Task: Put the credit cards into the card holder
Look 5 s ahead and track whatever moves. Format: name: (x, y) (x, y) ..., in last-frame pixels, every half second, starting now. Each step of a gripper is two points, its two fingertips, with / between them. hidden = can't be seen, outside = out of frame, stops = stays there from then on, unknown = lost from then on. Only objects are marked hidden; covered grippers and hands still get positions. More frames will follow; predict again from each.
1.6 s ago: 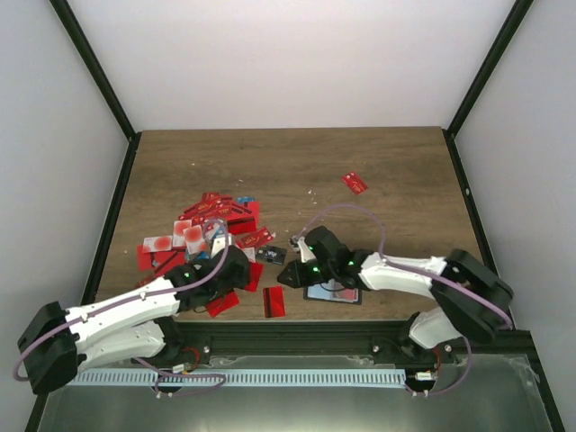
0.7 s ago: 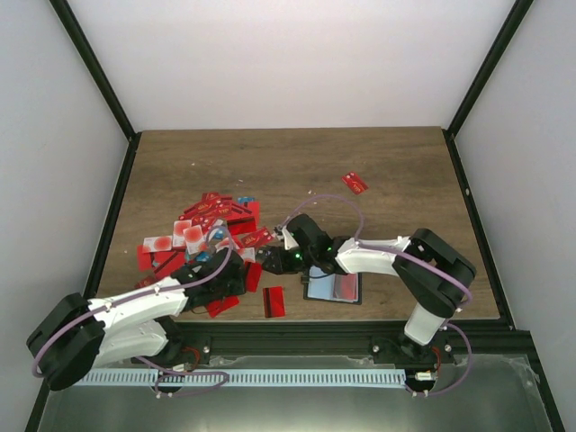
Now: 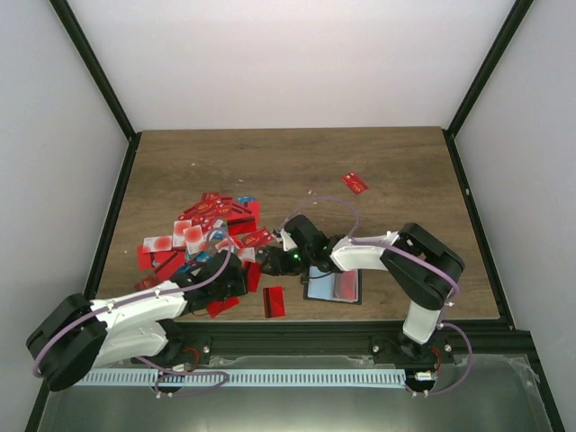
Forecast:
red card with black stripe: (251, 276) (250, 276) (249, 275) (248, 275) (261, 267) (284, 259) (290, 262) (290, 258) (294, 253) (310, 255) (348, 273)
robot's left gripper: (244, 282)/(247, 282) (238, 287)/(241, 287) (239, 286)/(242, 286) (239, 286)/(242, 285) (239, 273)/(252, 272) (263, 256)/(277, 259) (287, 262)/(288, 263) (286, 257)/(286, 257) (287, 251)/(288, 251) (284, 253)/(290, 256) (300, 271)/(312, 275)
robot's right gripper: (261, 269)/(271, 270) (256, 266)/(268, 267) (252, 267)/(262, 268) (255, 270)/(255, 270) (267, 261)/(267, 261) (296, 256)/(296, 256) (297, 263)/(297, 263) (296, 265)/(297, 263) (295, 263)/(295, 262) (316, 259)/(316, 259) (348, 280)/(348, 280)

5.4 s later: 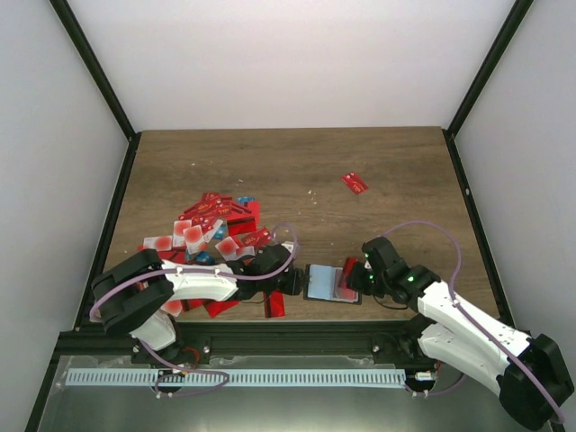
red card with black stripe: (348, 273) (344, 273) (330, 277) (327, 272) (325, 270) (323, 271) (322, 273) (320, 276) (317, 277) (313, 277) (311, 277)
black card holder with clear sleeves: (332, 284) (330, 283) (318, 278) stops
robot's left gripper: (294, 278)/(308, 281) (302, 277)/(302, 278) (281, 271)/(292, 272) (287, 272)/(291, 272) (292, 280)/(294, 281) stops
robot's right gripper: (348, 279)/(348, 279) (345, 278)/(345, 278) (329, 283)/(329, 283) (326, 277)/(326, 277) (325, 276)/(325, 276) (324, 277)/(324, 277) (323, 278)/(323, 278) (322, 283)/(322, 283) (319, 285)/(319, 285) (312, 284)/(312, 284) (311, 283)/(317, 285)

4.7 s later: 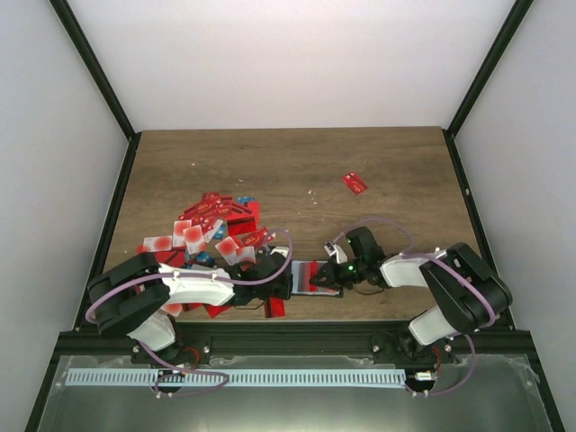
robot's right gripper: (310, 283)/(311, 284) (311, 280)/(322, 282) (322, 273)/(326, 274) (323, 277)/(323, 277) (317, 276)/(317, 276) (312, 277)/(312, 277) (309, 276)/(309, 276) (311, 273)/(311, 273) (311, 281)/(311, 281) stops

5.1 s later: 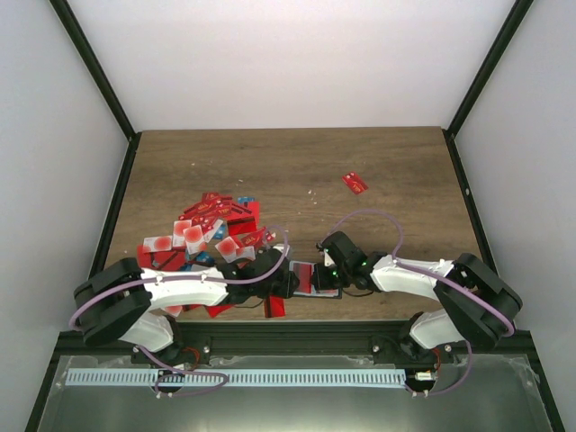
black card holder with clear sleeves: (314, 280) (314, 280) (314, 280) (316, 280) (319, 279) (324, 280) (331, 280) (334, 280) (333, 279) (330, 279) (326, 278)
robot's left gripper: (288, 281)/(299, 284) (290, 286)/(300, 288) (292, 285)/(302, 287) (295, 283)/(305, 285) (305, 279)/(315, 282) (327, 278)/(337, 281) (345, 276)/(358, 280) (334, 273)/(345, 278) (327, 276)/(334, 280) (326, 278)/(336, 283) (319, 278)/(335, 284)
robot's right gripper: (312, 282)/(312, 282) (312, 282)/(312, 282) (312, 282)/(312, 282) (312, 282)/(312, 282) (320, 274)/(321, 274) (337, 259)/(345, 260) (350, 254)/(363, 257) (346, 252)/(359, 256) (348, 273)/(361, 278) (339, 266)/(353, 270) (330, 259)/(345, 262)

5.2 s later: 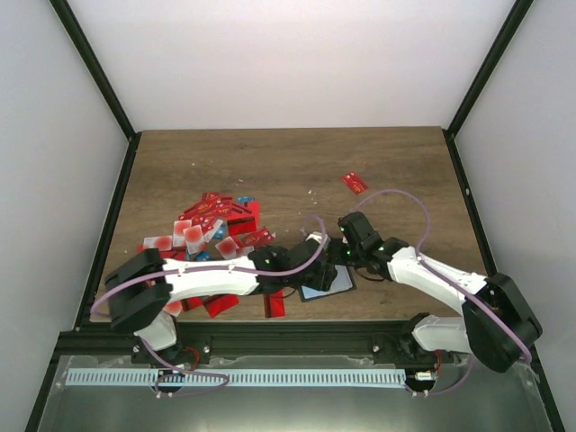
white card with black stripe: hidden hidden hidden (206, 277) (206, 277) (206, 276) (206, 276) (205, 277) (213, 268) (232, 248) (268, 232)
robot's left gripper: (315, 268)/(336, 275) (240, 261)/(262, 261) (199, 267)/(215, 259) (185, 272)/(188, 270) (192, 268)/(192, 267) (193, 272)/(193, 272) (194, 270)/(195, 270) (194, 270)/(195, 270) (195, 271)/(198, 267) (206, 240)/(218, 231) (252, 244)/(260, 241)
robot's right gripper: (321, 251)/(344, 253) (277, 263)/(293, 261) (226, 268)/(236, 265) (212, 264)/(223, 263) (212, 266)/(223, 265) (211, 266)/(223, 264) (211, 270)/(222, 269) (211, 272)/(218, 272) (214, 273)/(214, 273) (245, 244)/(245, 244) (284, 233)/(284, 233)

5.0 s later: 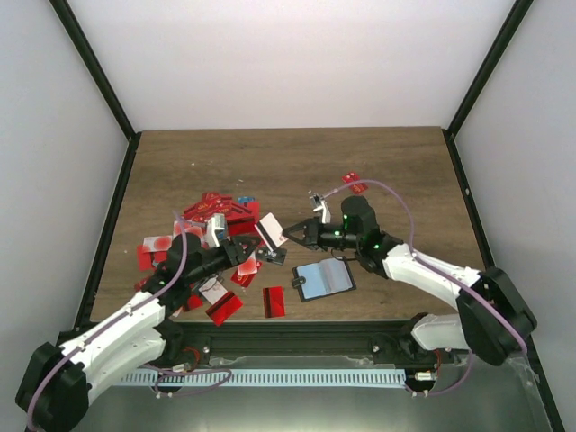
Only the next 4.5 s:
white card with black stripe: (271, 231) (273, 230) (276, 232) (293, 255) (311, 277) (317, 283) (321, 282) (322, 282) (321, 278) (328, 278)
robot's left gripper: (254, 243)/(262, 241) (265, 234)/(267, 233) (270, 234)/(271, 234) (294, 267)/(294, 266) (307, 277)/(308, 277) (313, 283)/(313, 283) (317, 281)/(317, 281) (318, 281)/(318, 281) (316, 278)/(316, 277) (323, 277)/(323, 277)
robot's right gripper: (285, 233)/(285, 233) (286, 232)/(286, 232) (289, 234)/(291, 236) (331, 238)/(352, 245) (342, 261)/(364, 271) (334, 260)/(355, 269) (331, 261)/(350, 270) (329, 263)/(348, 271) stops

